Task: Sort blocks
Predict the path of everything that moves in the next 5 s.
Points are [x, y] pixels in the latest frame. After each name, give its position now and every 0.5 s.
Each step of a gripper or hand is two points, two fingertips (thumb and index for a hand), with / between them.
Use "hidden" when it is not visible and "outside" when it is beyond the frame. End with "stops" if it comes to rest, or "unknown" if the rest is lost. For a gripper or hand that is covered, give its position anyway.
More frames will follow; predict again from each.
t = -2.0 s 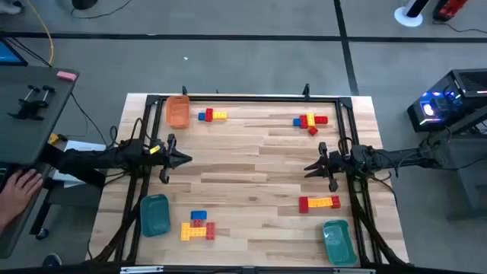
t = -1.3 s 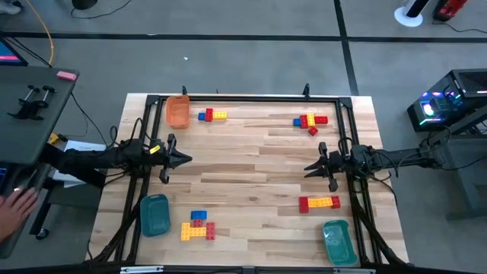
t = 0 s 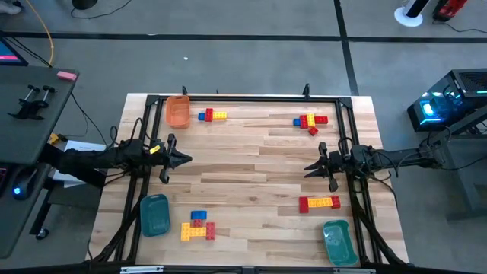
robot's left gripper: [192, 159]/[192, 159] [192, 159]/[192, 159] [192, 159]/[192, 159] [192, 159]/[192, 159] [159, 116]/[159, 116] [226, 127]/[226, 127] [208, 179]/[207, 179] [207, 198]/[204, 207] [192, 207]/[191, 219] [198, 209]/[196, 221] [200, 205]/[198, 216]

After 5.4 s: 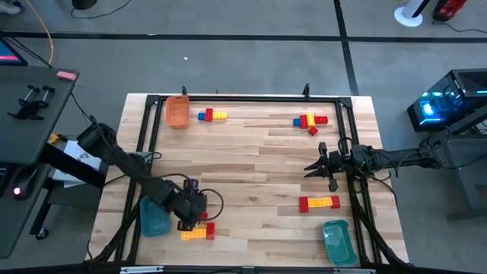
long blue block: hidden hidden [199, 208] [197, 179] [194, 139] hidden hidden hidden [177, 113] stops
hand on the left: outside outside outside outside outside outside outside outside [178, 247]/[167, 259] [180, 249]/[164, 252] [171, 251]/[159, 246]
robot's left gripper: [200, 202]/[198, 214] [197, 203]/[197, 215] [197, 202]/[197, 212] [201, 195]/[201, 200] [165, 119]/[170, 123] [171, 105]/[176, 108] [169, 103]/[178, 106] [198, 93]/[205, 100] [204, 105]/[203, 115] [203, 105]/[200, 114] [205, 109]/[203, 118]

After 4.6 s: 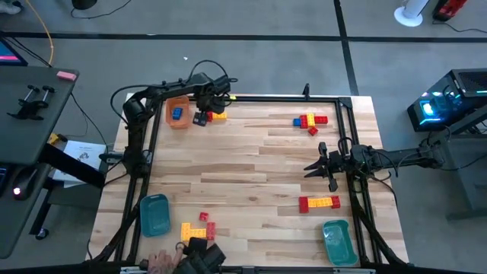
small blue block: [202, 116] hidden hidden hidden hidden hidden hidden [177, 122] hidden hidden [177, 122]
hand on the left: [180, 249]/[164, 250] [169, 252]/[158, 245] [167, 254]/[156, 248] [168, 256]/[156, 251] outside outside outside outside outside outside outside
robot's left gripper: [205, 110]/[202, 119] [204, 109]/[202, 118] [202, 114]/[200, 123] [201, 117]/[199, 125] [203, 101]/[204, 105] [180, 103]/[184, 106] [171, 107]/[180, 113] [227, 108]/[232, 113] [230, 110]/[228, 119] [199, 85]/[201, 95] [201, 88]/[202, 97]
robot's right gripper: [304, 171]/[304, 171] [304, 171]/[304, 171] [304, 171]/[304, 171] [304, 171]/[304, 171] [304, 171]/[304, 171] [304, 171]/[304, 171] [304, 171]/[304, 171] [304, 171]/[304, 171] [305, 161]/[305, 161] [305, 121]/[305, 121] [303, 117]/[303, 117]

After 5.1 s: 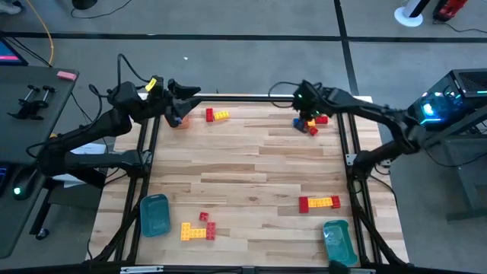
hand on the right: outside [326, 272]/[333, 266] [317, 268]/[323, 253] [321, 268]/[329, 255] [324, 268]/[336, 258] [327, 268]/[341, 260] outside outside outside outside outside
robot's left gripper: [201, 89]/[202, 99] [203, 94]/[203, 105] [204, 99]/[205, 110] [204, 98]/[205, 109] [205, 94]/[209, 106] [215, 107]/[217, 118] [216, 109]/[218, 118] [217, 107]/[218, 115] stops
robot's right gripper: [301, 113]/[301, 113] [297, 119]/[298, 113] [297, 123]/[296, 114] [297, 121]/[297, 115] [282, 105]/[282, 105] [290, 102]/[292, 98] [295, 110]/[299, 103] [295, 113]/[300, 107] [290, 108]/[295, 102] [291, 121]/[296, 115] [288, 117]/[294, 112]

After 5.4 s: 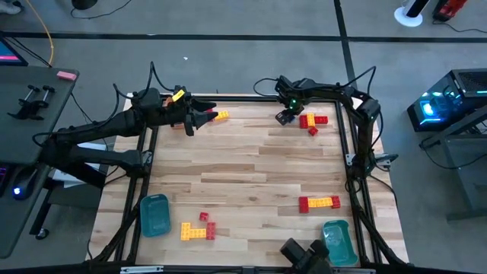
small blue block: [291, 118] hidden hidden [263, 75] [255, 68] [249, 69] [248, 69] [247, 71] hidden hidden hidden
robot's left gripper: [217, 105]/[218, 113] [217, 105]/[219, 113] [236, 104]/[240, 114] [245, 75]/[254, 89] [242, 64]/[254, 79] [242, 64]/[254, 78] [246, 66]/[254, 76] [247, 67]/[254, 77] [246, 67]/[254, 78] [249, 71]/[251, 74] [222, 66]/[225, 68]
robot's right gripper: [290, 120]/[293, 118] [291, 113]/[292, 113] [275, 92]/[275, 92] [261, 67]/[261, 67] [256, 61]/[256, 61] [249, 66]/[249, 66] [247, 68]/[247, 68] [247, 69]/[247, 69] [245, 73]/[245, 73] [245, 72]/[245, 71] [273, 47]/[272, 46]

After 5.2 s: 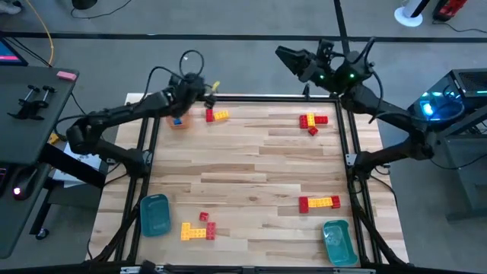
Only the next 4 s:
robot's left gripper: [198, 84]/[201, 85] [179, 102]/[182, 103] [186, 103]/[196, 103] [243, 125]/[245, 134] [239, 161]/[238, 167] [228, 183]/[227, 189] [227, 190]/[225, 198] [221, 177]/[214, 185] [217, 171]/[211, 180]
robot's right gripper: [277, 51]/[277, 49] [274, 58]/[275, 56] [276, 63]/[275, 60] [274, 135]/[276, 131] [302, 196]/[310, 192] [304, 200]/[305, 199] [309, 201]/[309, 201] [311, 205]/[311, 205] [292, 198]/[292, 198]

